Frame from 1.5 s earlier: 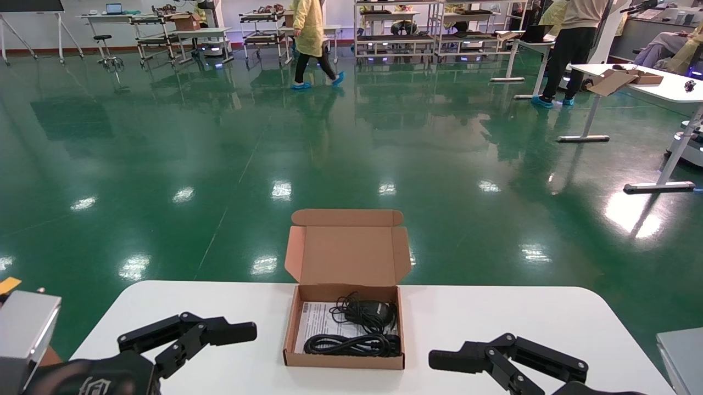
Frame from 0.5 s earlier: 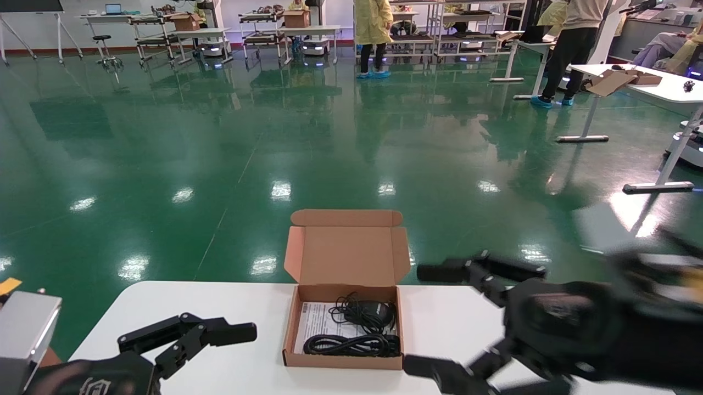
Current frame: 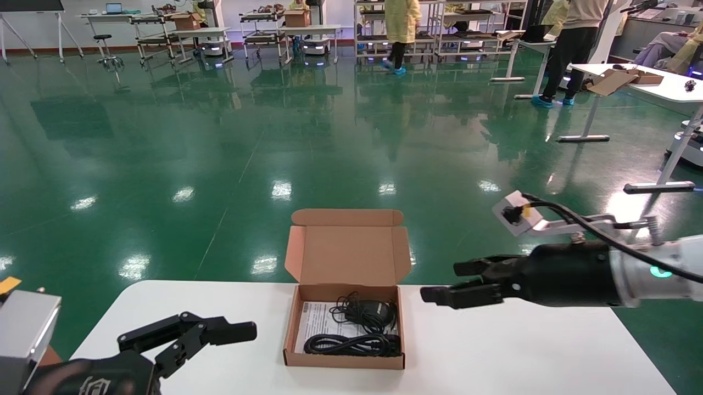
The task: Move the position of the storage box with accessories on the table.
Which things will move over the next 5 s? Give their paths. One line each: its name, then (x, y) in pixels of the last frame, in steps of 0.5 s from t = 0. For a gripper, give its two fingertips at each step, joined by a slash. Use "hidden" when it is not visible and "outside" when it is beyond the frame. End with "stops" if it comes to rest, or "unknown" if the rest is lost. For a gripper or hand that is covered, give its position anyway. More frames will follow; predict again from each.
open cardboard box with cables: (346, 291) (346, 291) (346, 291) (346, 291) (346, 291) (346, 291) (346, 291) (346, 291) (345, 292) (328, 305) (352, 273)
robot's right gripper: (421, 302)/(443, 276) (417, 291)/(444, 276) (404, 278)/(436, 278) (389, 306)/(422, 307) (383, 330)/(416, 329) (388, 339)/(422, 337) (391, 338)/(422, 337) (393, 340)/(415, 339) (397, 340)/(405, 339) (403, 333)/(406, 333) (418, 299)/(420, 299)

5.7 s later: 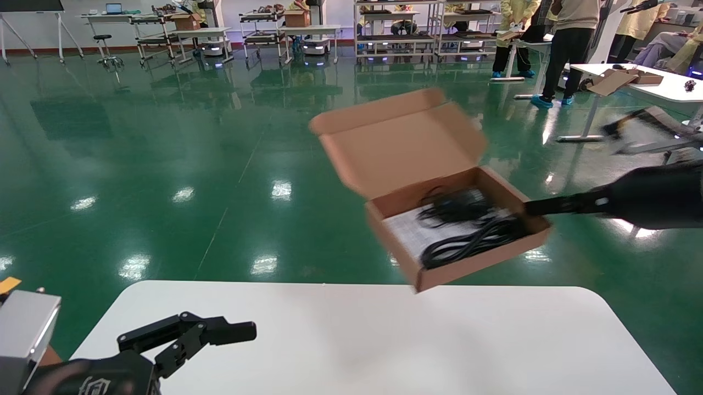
open cardboard box with cables: (433, 190) (549, 167) (582, 223) (592, 268) (591, 285) (583, 299) (578, 304) (574, 303) (570, 301) (569, 298) (565, 295)
robot's right gripper: (519, 220)/(521, 220) (635, 200)/(638, 200) (682, 248)/(686, 248) (686, 300)/(689, 300) (693, 338)/(696, 339) (678, 350)/(681, 350) (663, 350)/(666, 350) (649, 347)/(652, 347) (652, 350)/(655, 350) (654, 346)/(657, 346) (641, 345)/(644, 345)

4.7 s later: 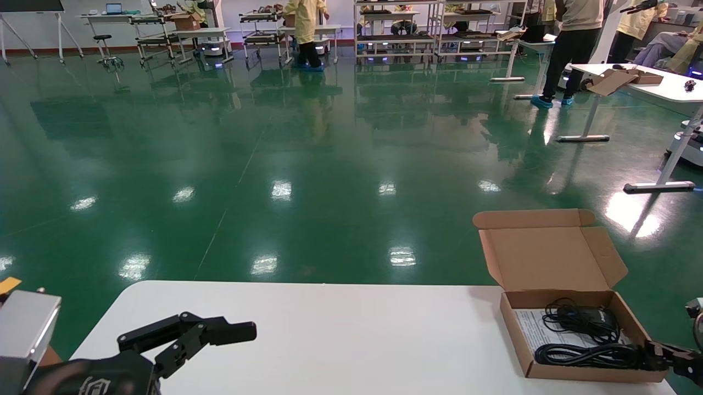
robot's right gripper: (650, 346)/(653, 346) (638, 343)/(641, 343) (642, 339)/(644, 339) (643, 344)/(646, 344) (642, 338)/(650, 338) (621, 296)/(646, 298) (608, 284)/(649, 288) (563, 264)/(601, 263) (513, 255)/(544, 243) (470, 290)/(492, 257) outside/(457, 319)

